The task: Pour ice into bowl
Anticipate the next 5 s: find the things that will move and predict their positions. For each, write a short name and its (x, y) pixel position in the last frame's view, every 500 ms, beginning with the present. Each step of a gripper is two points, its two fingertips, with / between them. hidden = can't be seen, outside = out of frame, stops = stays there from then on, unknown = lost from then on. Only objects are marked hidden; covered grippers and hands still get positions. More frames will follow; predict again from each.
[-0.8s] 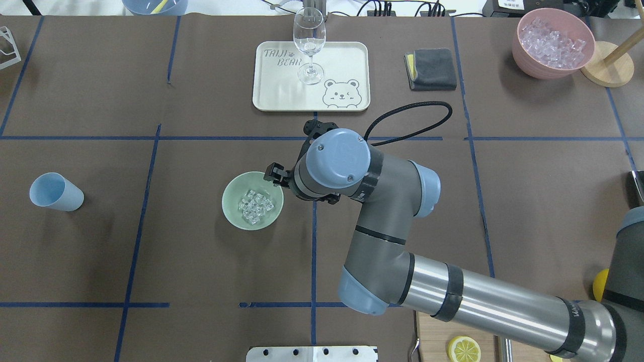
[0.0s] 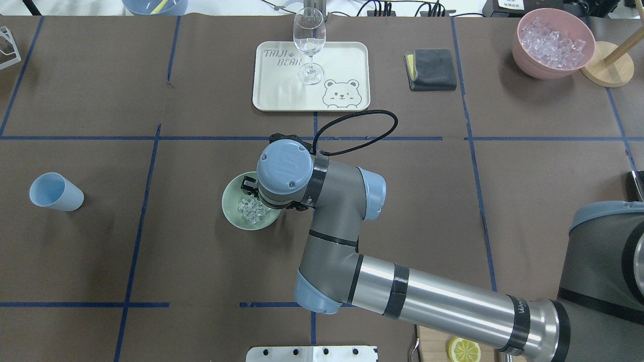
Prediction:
green bowl with ice: (253, 201) (250, 199) (270, 196) (356, 177) (443, 167) (522, 183) (545, 193) stops
robot's right gripper: (264, 199)/(287, 206) (274, 201)/(281, 203) (297, 202)/(299, 203) (363, 178)/(365, 178) (479, 167)/(481, 167) (559, 182)/(561, 182) (568, 190)/(570, 189) (567, 192)/(569, 191) (565, 191)/(566, 191) (556, 190)/(578, 186) (603, 160)/(638, 155)

